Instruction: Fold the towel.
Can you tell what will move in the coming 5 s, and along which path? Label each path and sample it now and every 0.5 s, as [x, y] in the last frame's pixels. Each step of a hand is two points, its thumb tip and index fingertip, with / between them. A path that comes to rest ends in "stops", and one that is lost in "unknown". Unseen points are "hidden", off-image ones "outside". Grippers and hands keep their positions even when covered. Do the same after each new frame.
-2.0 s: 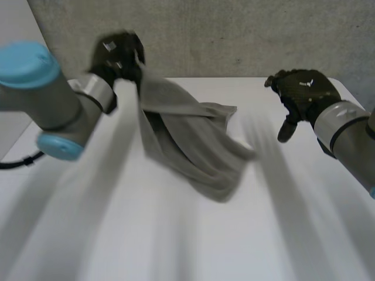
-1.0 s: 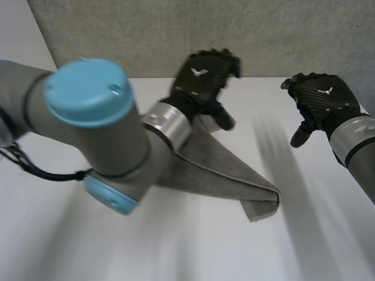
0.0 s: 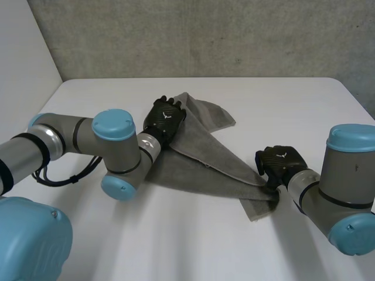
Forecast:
gray towel: [199, 159] [195, 149] [189, 119] [185, 80] [187, 47] [189, 128] [200, 132] [208, 123] [201, 138] [193, 153] [192, 157]
left hand: [178, 128]/[185, 115] [165, 108]/[171, 89] [124, 58]/[129, 42] [87, 17]/[91, 7] [82, 23]/[88, 12] [116, 142]/[124, 129] [101, 155]/[107, 133] [75, 122]/[80, 101] [83, 126]/[89, 108] [92, 130]/[98, 116] [94, 130]/[102, 112]
right hand: [268, 188]/[261, 174] [267, 160]/[260, 145] [284, 89]/[273, 71] [294, 28]/[281, 10] [273, 28]/[265, 13] [273, 143]/[258, 125] [311, 156]/[302, 140] [328, 126]/[319, 108] [308, 130]/[297, 112] [288, 133]/[275, 116] [289, 134]/[269, 98]

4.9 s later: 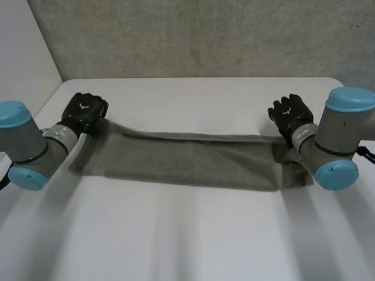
gray towel: [192, 157] [192, 157] [192, 157] [209, 159] [226, 161] [233, 163] [204, 162] [198, 162] [198, 162] [179, 164] [163, 167]
left hand: [97, 132]/[105, 115] [86, 122]/[90, 101] [96, 142]/[98, 121] [96, 143]/[98, 120] [96, 143]/[98, 120] [97, 144]/[99, 120] [101, 146]/[103, 123] [107, 150]/[110, 125] [109, 149]/[112, 122] [110, 149]/[112, 119] [111, 146]/[115, 113]
right hand: [288, 145]/[270, 111] [291, 91]/[265, 49] [300, 182]/[274, 139] [310, 160]/[290, 125] [321, 138]/[307, 111] [310, 124]/[300, 103] [214, 145]/[202, 120] [252, 185]/[239, 153] [265, 182]/[254, 155] [195, 182]/[176, 156] [154, 180]/[129, 141]

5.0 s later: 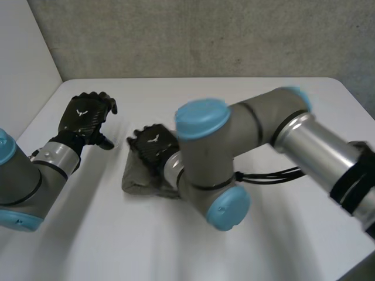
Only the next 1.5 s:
left hand: [111, 146]/[115, 113] [146, 173]/[154, 139] [141, 179]/[146, 146] [127, 128]/[129, 90]
right hand: [154, 180]/[129, 141] [193, 180]/[182, 133] [192, 183]/[182, 137] [259, 135]/[257, 78]

